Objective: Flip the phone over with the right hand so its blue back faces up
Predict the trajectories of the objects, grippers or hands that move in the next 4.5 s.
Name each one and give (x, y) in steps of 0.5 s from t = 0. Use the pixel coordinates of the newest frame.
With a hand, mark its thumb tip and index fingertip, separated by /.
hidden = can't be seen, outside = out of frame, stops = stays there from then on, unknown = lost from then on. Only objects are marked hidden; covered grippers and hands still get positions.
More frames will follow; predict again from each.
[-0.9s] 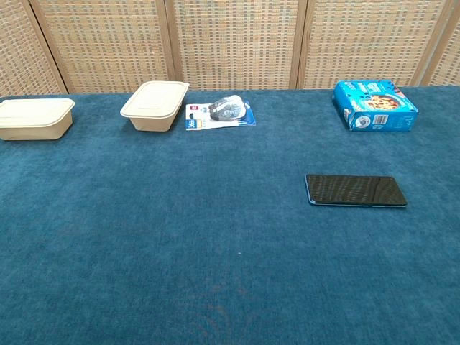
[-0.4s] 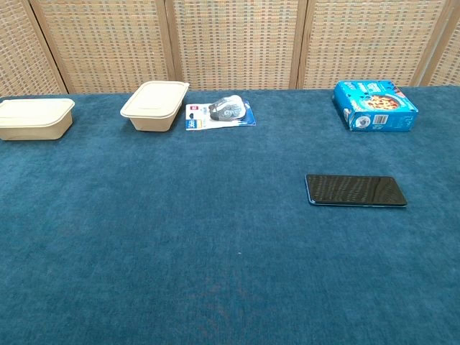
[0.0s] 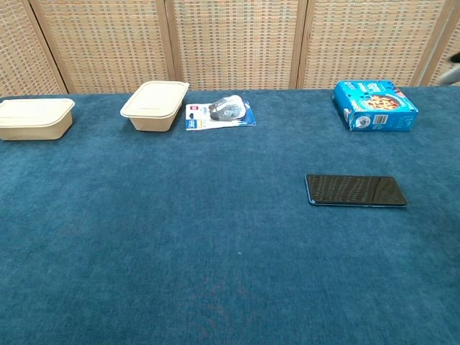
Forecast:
blue smartphone with black screen: (354, 190) (354, 190) (354, 190) (354, 190) (354, 190) (344, 186) (319, 179) (273, 171) (264, 188) (269, 200)
right robot hand: (459, 144)/(439, 82) (356, 169)/(331, 124) (318, 198)/(303, 160) (321, 206)/(306, 169) (324, 209)/(312, 172) (316, 203)/(302, 166) (296, 190)/(283, 150) (276, 164)/(267, 127) (312, 171)/(299, 117) (391, 156)/(372, 78)

